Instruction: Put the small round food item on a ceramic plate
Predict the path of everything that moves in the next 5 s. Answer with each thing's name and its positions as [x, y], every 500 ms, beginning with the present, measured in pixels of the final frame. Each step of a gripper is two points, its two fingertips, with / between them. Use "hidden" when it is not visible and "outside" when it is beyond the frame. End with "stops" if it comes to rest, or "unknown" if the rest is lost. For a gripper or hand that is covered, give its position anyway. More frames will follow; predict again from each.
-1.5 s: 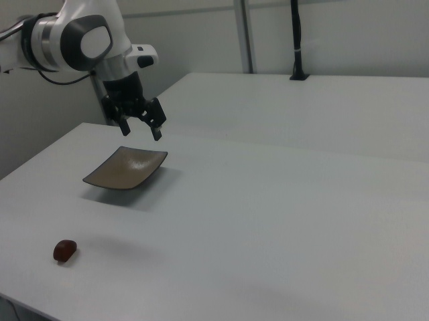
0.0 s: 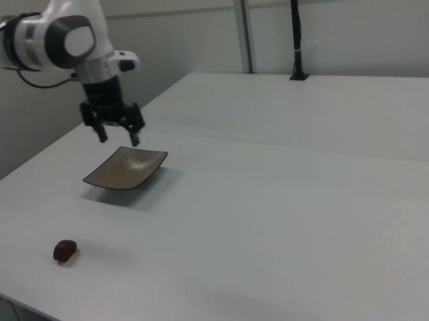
small round brown food item: [65, 251] [65, 251] [65, 251] [65, 251] [65, 251] [65, 251] [65, 250] [67, 248] [68, 245] [76, 205] [84, 177]
gripper: [134, 145]/[104, 142] [84, 147]/[55, 146] [61, 172]/[33, 171] [59, 201]/[32, 198] [67, 226]/[40, 222] [74, 242]/[48, 237] [77, 253]/[52, 247] [72, 256]/[59, 253] [67, 252]/[64, 251] [73, 215]/[70, 215] [90, 165]/[86, 164]

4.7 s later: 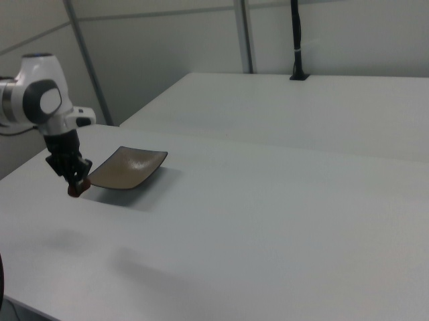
small round brown food item: [79, 187] [88, 171] [97, 158] [110, 159] [123, 160] [128, 165] [130, 170] stops
gripper: [79, 192]/[76, 191] [93, 162]/[88, 162] [97, 161]/[93, 160] [114, 156]/[110, 155] [126, 161]/[122, 160] [130, 173]/[122, 171] [135, 175]/[115, 170] [136, 159]/[113, 154] [144, 128]/[120, 123] [143, 134]/[118, 125] [159, 136]/[132, 129]

